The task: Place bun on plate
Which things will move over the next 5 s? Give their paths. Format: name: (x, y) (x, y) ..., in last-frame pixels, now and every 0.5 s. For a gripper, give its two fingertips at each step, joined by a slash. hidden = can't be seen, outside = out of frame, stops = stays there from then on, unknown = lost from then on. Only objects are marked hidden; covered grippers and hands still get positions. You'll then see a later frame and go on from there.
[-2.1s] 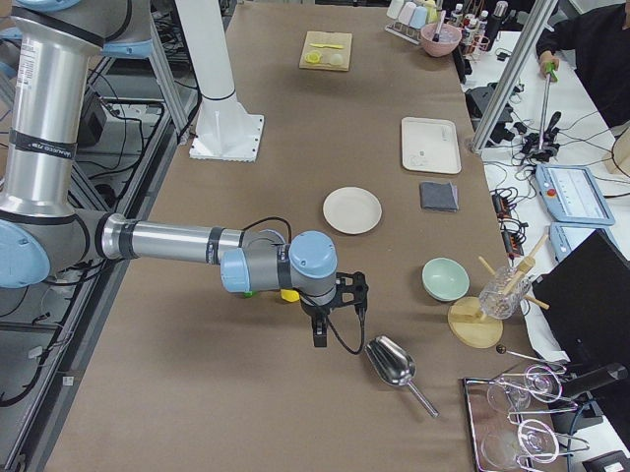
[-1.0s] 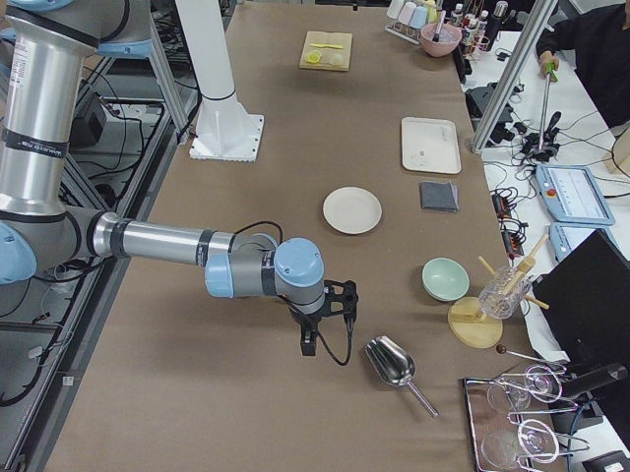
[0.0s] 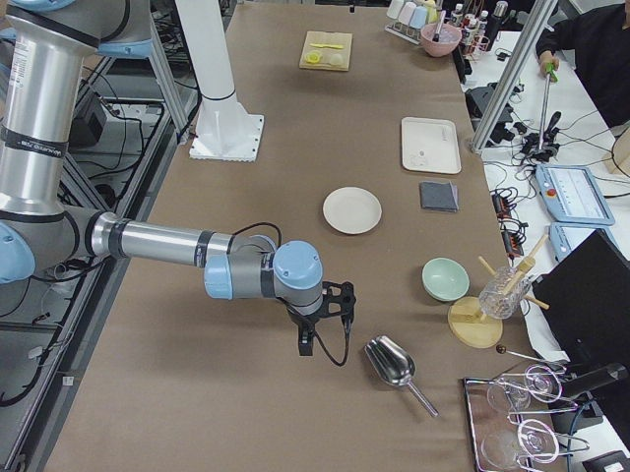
round cream plate: (352, 210) (352, 210) (352, 210) (352, 210) (352, 210) (352, 210) (352, 210) (353, 204) (355, 193) (355, 180) (337, 144)
robot's left gripper: (356, 4)/(351, 11) (355, 3)/(349, 11) (355, 3)/(350, 11) (353, 3)/(348, 11) (353, 2)/(348, 10) (352, 2)/(346, 10) (351, 2)/(345, 9) (351, 2)/(345, 9) (351, 2)/(345, 9) (351, 2)/(346, 9) (348, 15)/(345, 22)
robot's right gripper: (311, 311)/(309, 346) (310, 310)/(310, 346) (309, 316)/(311, 351) (314, 313)/(317, 347) (331, 277)/(334, 308) (347, 230)/(348, 256) (349, 224)/(349, 242) (349, 228)/(348, 239) (349, 231)/(349, 233) (353, 199)/(353, 200) (336, 158)/(336, 159)

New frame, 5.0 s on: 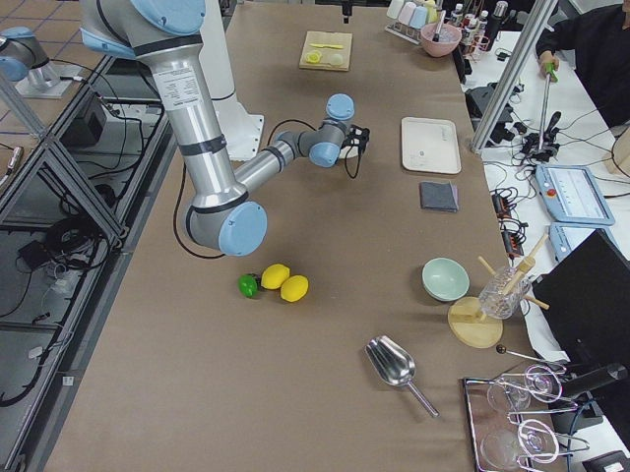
small pale bun: (337, 60) (337, 60) (337, 60) (337, 60) (337, 60) (337, 60) (338, 60) (340, 62) (338, 87) (336, 112) (331, 131)
robot's left gripper: (348, 16)/(345, 23) (340, 39)/(338, 48) (337, 50)/(336, 59) (336, 53)/(335, 62) (335, 54)/(335, 62) (335, 56)/(335, 62) (336, 59)/(336, 62) (339, 60)/(339, 63) (350, 72)/(351, 75) (337, 104)/(339, 107) (326, 134)/(327, 138)
robot's right gripper: (335, 157)/(335, 158) (323, 149)/(322, 150) (320, 149)/(320, 150) (322, 148)/(320, 152) (325, 138)/(319, 156) (325, 137)/(319, 156) (330, 136)/(324, 156) (349, 143)/(342, 165) (350, 183)/(346, 208) (341, 223)/(339, 250) (334, 251)/(332, 279)

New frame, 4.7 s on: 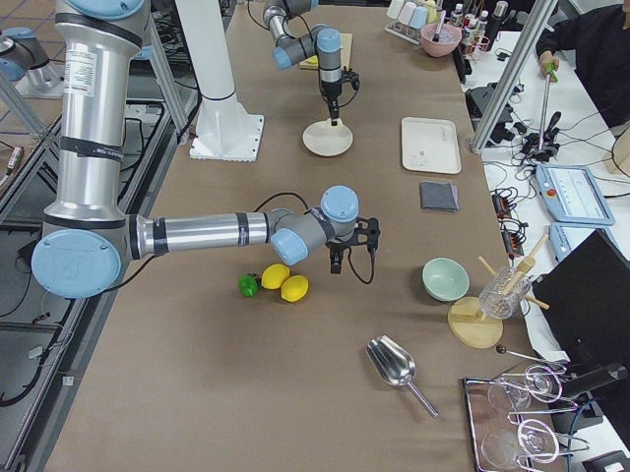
small pale bun: (335, 124) (328, 138) stops
robot's left gripper: (332, 122)/(333, 126) (325, 138)/(326, 142) (326, 136)/(327, 144) (336, 112)/(336, 124) (352, 63)/(350, 74) (359, 26)/(355, 36) (348, 13)/(343, 22) (344, 10)/(339, 19) stops
robot's right gripper: (337, 238)/(336, 267) (332, 255)/(330, 284) (332, 259)/(329, 288) (333, 262)/(330, 291) (333, 266)/(331, 296) (335, 270)/(333, 300) (335, 272)/(334, 302) (335, 275)/(334, 306) stops

